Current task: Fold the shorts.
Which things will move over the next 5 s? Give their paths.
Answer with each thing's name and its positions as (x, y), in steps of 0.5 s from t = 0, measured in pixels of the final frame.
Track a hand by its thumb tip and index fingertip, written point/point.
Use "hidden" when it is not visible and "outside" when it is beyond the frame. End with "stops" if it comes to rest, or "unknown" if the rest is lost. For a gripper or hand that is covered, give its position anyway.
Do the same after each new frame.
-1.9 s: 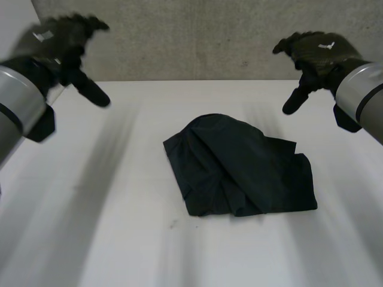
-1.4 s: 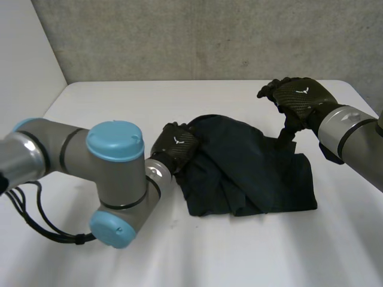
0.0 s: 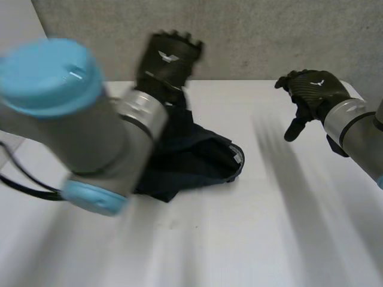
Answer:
dark shorts: (176, 155) (176, 155) (199, 149) (205, 152) (209, 157) (212, 155) (210, 150) (208, 144) (211, 145) (212, 149) (216, 160)
left robot hand: (183, 105)/(202, 45) (117, 160)/(126, 132) (191, 172)/(205, 140) (174, 178)/(187, 142) (144, 184)/(157, 143) (144, 192)/(156, 145) (151, 203)/(163, 152) (167, 209)/(176, 160) (169, 175)/(178, 151) (165, 157)/(174, 129) (167, 158)/(181, 129)
right robot hand: (288, 138)/(276, 86) (236, 157)/(224, 139) (249, 106)/(239, 89) (232, 160)/(219, 132) (211, 228)/(193, 189) (221, 216)/(206, 186) (238, 166)/(226, 142) (247, 109)/(234, 82) (247, 117)/(232, 88) (255, 143)/(240, 113) (258, 193)/(241, 164)

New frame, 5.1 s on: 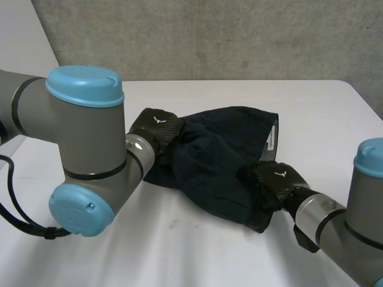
dark shorts: (217, 163) (210, 152) (211, 158) (211, 161) (209, 159) (208, 156) (206, 154) (204, 152) (203, 155) (203, 154) (197, 148)
left robot hand: (168, 158)/(183, 129) (163, 146)/(176, 114) (161, 132)/(172, 107) (159, 132)/(168, 111) (156, 142)/(164, 122) (154, 153)/(161, 132) (157, 145)/(163, 126) (163, 126)/(169, 108) (160, 141)/(168, 120) (157, 145)/(165, 127) (141, 136)/(149, 120)
right robot hand: (259, 203)/(241, 175) (250, 176)/(237, 145) (255, 144)/(243, 123) (258, 135)/(246, 118) (256, 141)/(246, 124) (255, 147)/(246, 129) (259, 169)/(250, 143) (266, 202)/(257, 163) (269, 188)/(263, 145) (276, 177)/(269, 143) (278, 148)/(269, 122)

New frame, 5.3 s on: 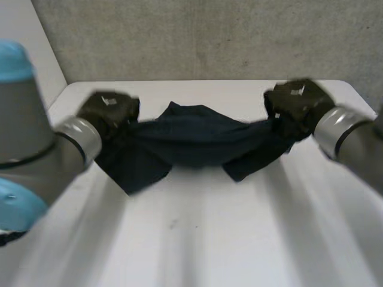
dark shorts: (193, 143) (195, 151) (194, 144) (191, 127) (191, 157) (194, 169) (194, 173) (194, 173) (191, 175) (189, 176) (188, 176)
left robot hand: (129, 129)/(137, 114) (135, 114)/(143, 97) (137, 119)/(143, 99) (136, 138)/(140, 114) (123, 206)/(135, 182) (116, 164)/(133, 119) (135, 147)/(151, 120) (143, 151)/(156, 130) (137, 156)/(145, 138) (132, 167)/(139, 149) (133, 190)/(145, 164)
right robot hand: (278, 129)/(267, 106) (271, 127)/(260, 110) (258, 130)/(247, 113) (242, 136)/(230, 117) (263, 193)/(242, 166) (283, 210)/(261, 182) (286, 217)/(263, 188) stops

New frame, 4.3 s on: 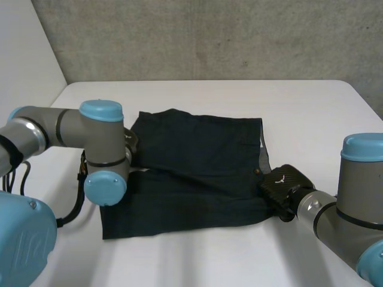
dark shorts: (189, 176) (188, 176) (189, 177) (190, 180) (194, 182) (204, 178) (212, 176) (213, 176) (213, 178) (213, 182) (207, 187)
left robot hand: (132, 158)/(136, 143) (132, 181)/(143, 158) (129, 204)/(144, 176) (118, 227)/(137, 198) (115, 233)/(136, 204) (144, 168)/(158, 147) (158, 130)/(169, 108) (148, 148)/(162, 114) (139, 173)/(155, 129) (136, 172)/(150, 119) (151, 139)/(162, 80)
right robot hand: (286, 218)/(261, 188) (286, 218)/(261, 188) (288, 220)/(262, 190) (292, 225)/(264, 194) (295, 222)/(267, 191) (290, 183)/(271, 161) (291, 157)/(276, 128) (294, 176)/(278, 136) (267, 214)/(251, 185) (203, 219)/(183, 193) (233, 159)/(209, 105)

